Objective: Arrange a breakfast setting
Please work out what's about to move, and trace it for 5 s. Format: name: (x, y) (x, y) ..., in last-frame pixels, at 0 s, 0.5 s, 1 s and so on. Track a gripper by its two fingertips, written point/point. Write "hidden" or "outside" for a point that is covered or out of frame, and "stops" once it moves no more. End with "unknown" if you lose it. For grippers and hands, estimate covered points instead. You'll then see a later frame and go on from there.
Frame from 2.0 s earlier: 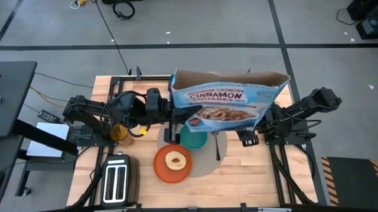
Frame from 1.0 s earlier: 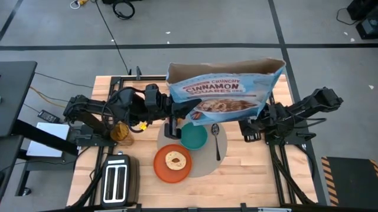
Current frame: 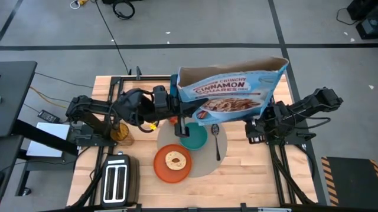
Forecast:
blue cereal box: (230, 94) (231, 95) (228, 92) (225, 90) (227, 87) (222, 100) (220, 114) (226, 120) (214, 126) (208, 128) (202, 130)
robot's left gripper: (207, 97)/(207, 97) (211, 99)/(211, 99) (211, 100)/(211, 103) (202, 103)/(203, 115) (181, 110)/(183, 121) (164, 130)/(165, 140) (157, 144)/(158, 154) (161, 144)/(163, 153) (161, 131)/(164, 140) stops
robot's right gripper: (246, 125)/(241, 103) (247, 112)/(244, 99) (244, 107)/(242, 100) (244, 106)/(243, 98) (252, 99)/(251, 91) (248, 110)/(247, 103) (238, 122)/(238, 117) (242, 122)/(242, 116) (234, 127)/(233, 121) (226, 129)/(226, 123) (223, 129)/(222, 123)

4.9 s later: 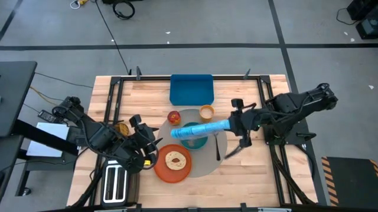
robot's left gripper: (159, 129)/(163, 138) (160, 126)/(164, 134) (165, 123)/(168, 131) stops

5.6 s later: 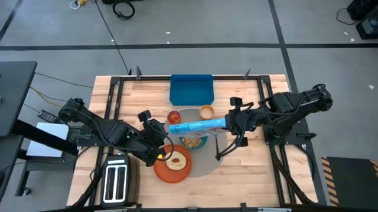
blue cereal box: (199, 128) (205, 127) (213, 127) (222, 128) (232, 126) (241, 124) (250, 123) (257, 126) (264, 128) (258, 129) (243, 129)
robot's left gripper: (165, 124)/(168, 132) (164, 130)/(166, 139) (163, 137)/(165, 146) (166, 136)/(169, 145) (167, 137)/(169, 146) (167, 127)/(171, 136) (206, 125)/(207, 134) (225, 127)/(225, 136) (225, 146)/(225, 147) (217, 137)/(217, 141) (223, 130)/(222, 146)
robot's right gripper: (223, 129)/(222, 123) (229, 126)/(228, 120) (234, 124)/(234, 118) (240, 128)/(239, 122) (245, 126)/(244, 120) (264, 117)/(262, 111) (267, 126)/(265, 119) (275, 129)/(273, 122) (275, 131)/(272, 124) (261, 131)/(259, 125) (263, 129)/(261, 123)

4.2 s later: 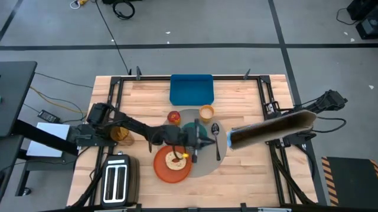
blue cereal box: (267, 130) (252, 129) (237, 129) (225, 128) (222, 128) (219, 128) (223, 129) (225, 131) (229, 122) (236, 105) (242, 89)
robot's left gripper: (217, 142)/(217, 143) (221, 131)/(221, 142) (223, 125)/(223, 142) (221, 126)/(221, 138) (215, 128)/(215, 128) (202, 131)/(202, 131) (210, 132)/(210, 132) (209, 132)/(209, 132) (209, 128)/(209, 135) (175, 118)/(177, 133) (158, 137)/(158, 151)
robot's right gripper: (272, 129)/(270, 123) (263, 131)/(262, 124) (261, 132)/(259, 125) (247, 128)/(246, 122) (241, 131)/(240, 118) (231, 133)/(231, 115) (230, 134)/(228, 118) (233, 130)/(232, 126) (232, 128)/(232, 128) (236, 116)/(236, 116) (244, 87)/(244, 87)

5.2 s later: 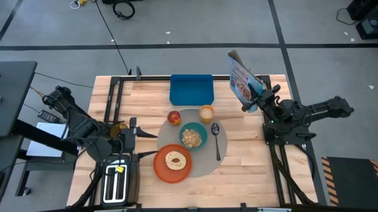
robot's right gripper: (248, 84)/(248, 84) (249, 84)/(249, 84) (245, 88)/(246, 88) (242, 89)/(248, 87) (236, 88)/(246, 84) (237, 86)/(247, 81) (241, 83)/(252, 79) stops

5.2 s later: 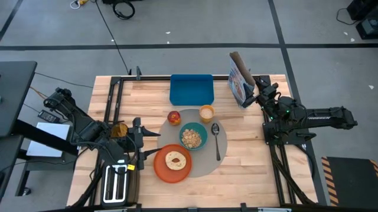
robot's left gripper: (161, 135)/(162, 148) (161, 135)/(162, 148) (161, 135)/(162, 147) (161, 135)/(162, 147) (160, 134)/(162, 147) (159, 137)/(160, 143) (157, 133)/(157, 133) (152, 124)/(152, 124) (145, 126)/(145, 126) (141, 128)/(141, 128) (145, 124)/(145, 124)
robot's right gripper: (243, 84)/(252, 78) (246, 82)/(256, 77) (250, 81)/(259, 76) (251, 82)/(260, 76) (246, 94)/(252, 85) (242, 123)/(241, 119) (242, 134)/(242, 134) (241, 141)/(241, 140) (242, 137)/(242, 136) (239, 134)/(239, 134) (237, 130)/(237, 130)

